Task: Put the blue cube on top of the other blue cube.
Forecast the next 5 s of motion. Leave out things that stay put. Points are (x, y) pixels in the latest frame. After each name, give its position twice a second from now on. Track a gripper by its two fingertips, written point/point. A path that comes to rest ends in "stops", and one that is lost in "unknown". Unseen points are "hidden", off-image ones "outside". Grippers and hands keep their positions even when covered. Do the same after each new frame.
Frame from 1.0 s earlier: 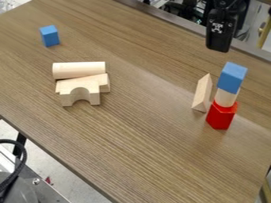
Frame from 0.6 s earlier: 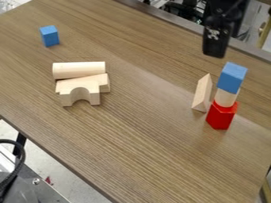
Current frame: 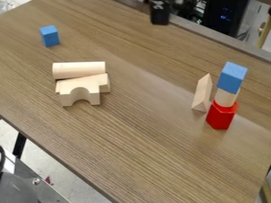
blue cube: (50, 36) (50, 36) (50, 36) (50, 36) (50, 36) (50, 36) (50, 36) (59, 30) (73, 17) (135, 16) (206, 32)
black robot gripper: (160, 23)/(161, 15) (124, 14)/(124, 6) (77, 23)/(74, 14) (63, 34)/(60, 24) (54, 36)/(51, 26) (52, 37)/(50, 28) (50, 39)/(49, 31) (59, 37)/(59, 28) (73, 27)/(75, 17) (131, 28)/(138, 19) (197, 44)/(209, 34)

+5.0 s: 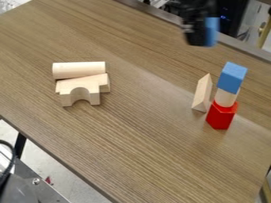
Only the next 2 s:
blue cube: (206, 32) (248, 36) (248, 45) (248, 51) (247, 56)
black robot gripper: (197, 44)/(209, 34) (237, 49)/(250, 39) (238, 56)/(251, 47) (237, 61)/(250, 52) (236, 66)/(250, 57)

